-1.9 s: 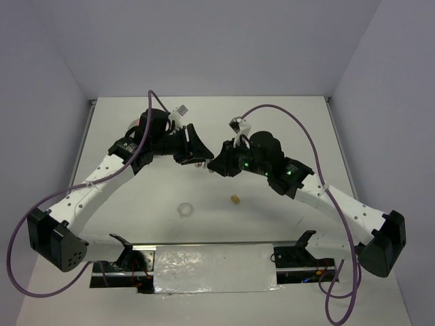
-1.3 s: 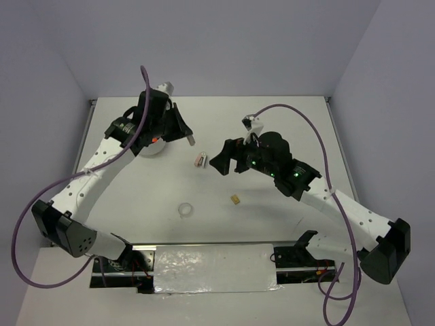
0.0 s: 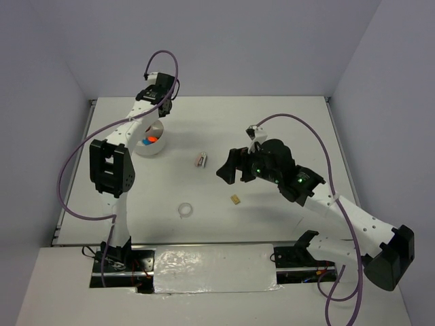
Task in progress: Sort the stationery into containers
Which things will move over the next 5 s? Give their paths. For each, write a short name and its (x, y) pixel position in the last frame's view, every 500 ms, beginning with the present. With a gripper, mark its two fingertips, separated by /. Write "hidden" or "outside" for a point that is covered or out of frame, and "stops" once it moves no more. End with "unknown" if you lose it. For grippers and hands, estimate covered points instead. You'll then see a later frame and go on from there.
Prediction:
small tan eraser: (235, 199) (235, 199) (235, 199) (235, 199) hidden hidden (206, 166) (206, 165) hidden hidden hidden
robot's left gripper: (151, 115)/(153, 114) (145, 115)/(156, 114) (148, 113)/(165, 110) (147, 113)/(167, 109) (153, 137)/(174, 134) (168, 145)/(185, 139) (196, 155)/(206, 148) (207, 161)/(212, 158) (203, 165)/(214, 160) (211, 160)/(212, 160) (192, 130)/(194, 129)
robot's right gripper: (217, 172)/(236, 167) (215, 172)/(233, 167) (213, 173)/(232, 167) (229, 194)/(243, 190) (232, 203)/(241, 199) (220, 193)/(224, 191) (205, 170)/(208, 168) (206, 169)/(209, 166) (208, 166)/(211, 163) (208, 163)/(211, 160) (214, 155)/(233, 147)

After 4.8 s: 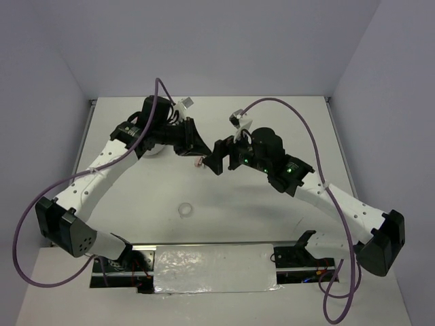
clear tape roll: (185, 210) (185, 210) (185, 210) (185, 210) (185, 210) (185, 210) (185, 210) (187, 209) (185, 194) (183, 179) (172, 164)
robot's left gripper: (209, 153)/(210, 152) (166, 111)/(168, 111) (152, 112)/(153, 111) (151, 116)/(156, 115) (149, 119)/(160, 117) (129, 101)/(153, 93) (124, 151)/(148, 145) (127, 158)/(151, 152) (163, 177)/(180, 169) (174, 176)/(184, 170) (177, 168)/(180, 166)
robot's right gripper: (204, 159)/(221, 148) (223, 158)/(242, 150) (224, 167)/(242, 160) (218, 167)/(235, 159) (216, 167)/(234, 160) (183, 198)/(202, 187) (187, 206)/(196, 201) (191, 208)/(193, 207) (189, 179)/(191, 179) (185, 173)/(187, 173) (181, 167)/(193, 166)

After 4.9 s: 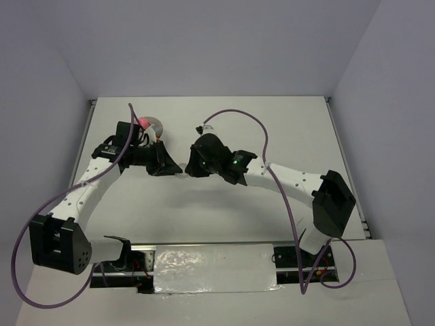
clear tape roll: (182, 171) (145, 142) (118, 119) (125, 119) (133, 124) hidden hidden hidden hidden hidden hidden
pink mini stapler: hidden hidden (200, 160) (200, 160) (200, 160) (200, 160) (201, 161) (201, 163) (201, 165) (198, 166) (186, 163)
round white divided organizer: (146, 136) (146, 136) (146, 136) (146, 136) (146, 136) (155, 136) stops
robot's left gripper: (179, 172)/(181, 171) (153, 140)/(157, 139) (115, 121)/(120, 121) (127, 119)/(131, 119) (129, 124)/(133, 124) (118, 123)/(137, 124) (97, 117)/(118, 107) (123, 169)/(138, 154) (125, 150)/(145, 140) (161, 153)/(175, 144) (177, 165)/(186, 153)
robot's right gripper: (187, 170)/(188, 170) (208, 150)/(228, 153) (230, 167)/(250, 165) (233, 174)/(253, 171) (232, 174)/(251, 171) (229, 173)/(247, 171) (217, 160)/(238, 161) (191, 162)/(212, 161) (203, 163)/(209, 163) (188, 165)/(194, 161) (179, 164)/(183, 159)

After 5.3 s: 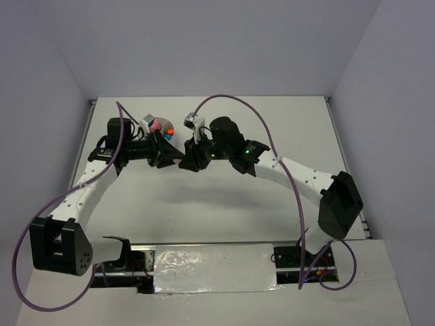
pink mini stapler: (179, 161) (159, 145) (151, 144) (152, 139) stops
robot's left gripper: (182, 161)/(185, 156) (158, 140)/(164, 137) (146, 142)/(152, 138) (146, 138)/(151, 132) (148, 139)/(153, 133) (148, 137)/(153, 132) (146, 136)/(151, 131) (146, 136)/(151, 130) (146, 136)/(151, 130) (147, 138)/(152, 133) (146, 140)/(151, 134)
robot's right gripper: (179, 165)/(183, 160) (209, 149)/(227, 144) (240, 158)/(260, 159) (249, 166)/(270, 167) (252, 168)/(272, 170) stops

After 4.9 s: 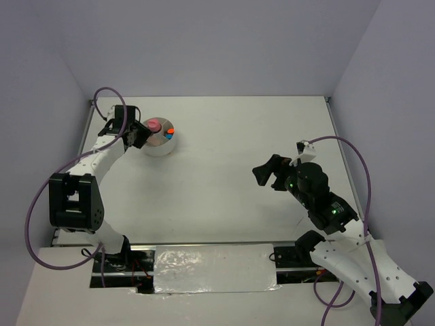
robot's left gripper: (146, 140)/(151, 134) (147, 140)/(151, 134) (147, 140)/(151, 134) (147, 139)/(150, 132) (149, 143)/(151, 136) (148, 143)/(149, 136) (146, 145)/(147, 137) (146, 146)/(147, 138) (146, 148)/(147, 136) (144, 147)/(147, 127) (111, 136)/(134, 123)
robot's right gripper: (254, 169)/(274, 171) (254, 170)/(275, 173) (253, 171)/(274, 173) (253, 172)/(273, 174) (251, 173)/(272, 174) (248, 175)/(268, 174) (245, 176)/(264, 174) (244, 178)/(263, 176) (244, 180)/(263, 178) (242, 181)/(261, 179) (264, 138)/(290, 138)

